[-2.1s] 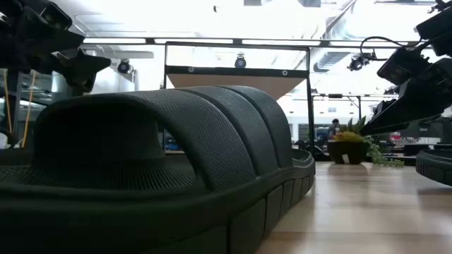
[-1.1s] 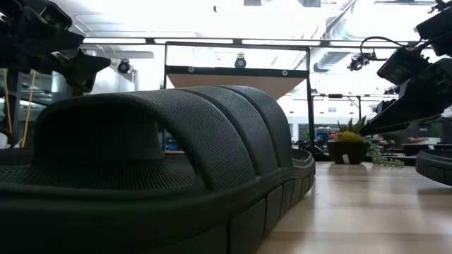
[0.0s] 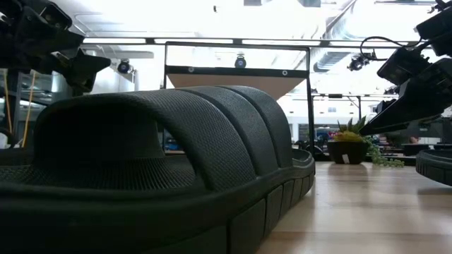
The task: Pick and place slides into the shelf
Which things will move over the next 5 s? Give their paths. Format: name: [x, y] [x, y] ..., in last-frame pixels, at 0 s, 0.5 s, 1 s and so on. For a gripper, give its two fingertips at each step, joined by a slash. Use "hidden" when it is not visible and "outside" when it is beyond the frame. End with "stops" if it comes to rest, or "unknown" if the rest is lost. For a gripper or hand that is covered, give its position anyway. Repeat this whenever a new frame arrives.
robot's left gripper: [110, 64]/[87, 46] [110, 64]/[87, 46] [110, 64]/[87, 46] [110, 64]/[87, 46] [110, 64]/[87, 46] [110, 64]/[87, 46] [110, 64]/[87, 46] [110, 64]/[87, 46] [113, 65]/[92, 47] [118, 55]/[101, 37] [122, 62]/[115, 47]
robot's right gripper: [368, 126]/[358, 133] [368, 126]/[358, 133] [368, 126]/[358, 133] [368, 126]/[358, 133] [368, 126]/[358, 133] [368, 126]/[358, 133] [368, 126]/[358, 133] [367, 128]/[357, 132] [355, 114]/[349, 121] [342, 91]/[338, 99] [341, 89]/[337, 96]

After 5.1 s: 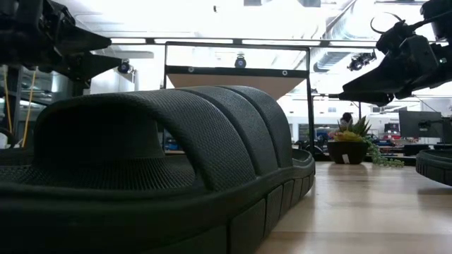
black slide sandal: [438, 167] [438, 167] [438, 167] [438, 167] [438, 167] [438, 167] [438, 167] [438, 167] [438, 166] [419, 122] [395, 68]
robot's right gripper: [341, 89]/[337, 96] [343, 92]/[339, 103] [362, 103]/[355, 120] [403, 96]/[389, 124] outside/[443, 116] outside outside outside outside outside outside

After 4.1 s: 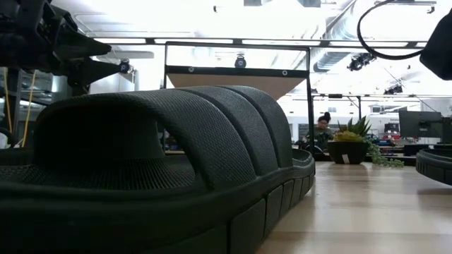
black slide sandal: [438, 166] [414, 112] [390, 57] [337, 41] [278, 33] [242, 28] [240, 27] [239, 25] [236, 22] [232, 19] [228, 17]
robot's left gripper: [122, 70]/[114, 54] [122, 70]/[114, 54] [122, 70]/[114, 54] [122, 74]/[116, 59] [124, 51]/[116, 33] [128, 26]/[121, 1] [172, 22]/outside [197, 38]/[203, 17] [197, 36]/[204, 16] [200, 31]/[205, 10] [201, 26]/[203, 19]
robot's right gripper: outside outside [424, 37]/[423, 37] outside outside [234, 20]/[234, 20] [234, 19]/[234, 19] [234, 19]/[234, 19] [229, 5]/[229, 5] outside [220, 2]/[220, 2]

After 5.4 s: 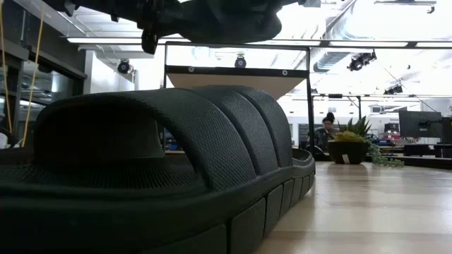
black slide sandal: [226, 18] [225, 23] [214, 20] [208, 10] hidden hidden hidden hidden [233, 3] [235, 13] [238, 24]
robot's left gripper: [202, 25]/[202, 23] [199, 30]/[200, 27] [180, 26]/[181, 23] [169, 13]/[169, 8] outside outside outside outside outside outside outside
robot's right gripper: [221, 7]/[221, 8] [224, 16]/[225, 21] [235, 20]/[237, 20] [249, 18]/[250, 11] outside outside outside outside outside [296, 18]/[296, 15] [300, 27]/[299, 25]

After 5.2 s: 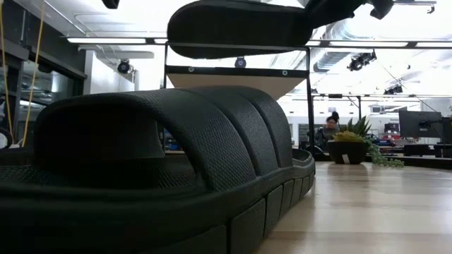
black slide sandal: [239, 28] [239, 34] [240, 40] [240, 47] [238, 58] [237, 56] [236, 56] stops
robot's right gripper: [298, 30]/[296, 29] [295, 33]/[294, 30] [292, 47]/[292, 44] [294, 62]/[293, 59] [292, 75]/[291, 72] [294, 72]/[293, 69] [294, 72]/[293, 69] [294, 73]/[292, 68] [294, 75]/[291, 67] [298, 75]/[291, 60] [304, 68]/[299, 49]

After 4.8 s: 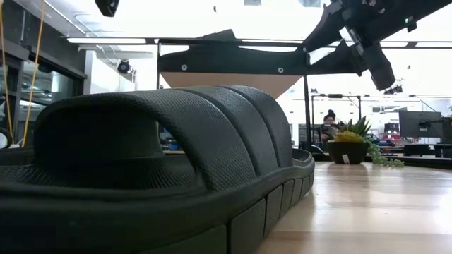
robot's left gripper: outside outside [139, 17]/outside [135, 30]/[135, 14] [137, 44]/[137, 31] [138, 42]/[138, 29] [131, 50]/[129, 34] [121, 74]/[126, 74] [125, 88]/[130, 88] [129, 122]/[137, 113] [129, 137]/[136, 129]
robot's right gripper: [301, 72]/[295, 54] [307, 64]/[303, 46] [318, 61]/[315, 47] [338, 60]/[321, 67] [365, 3]/[330, 34] [347, 16]/[310, 46] outside outside outside/[281, 8] outside/[289, 12] outside/[296, 15]

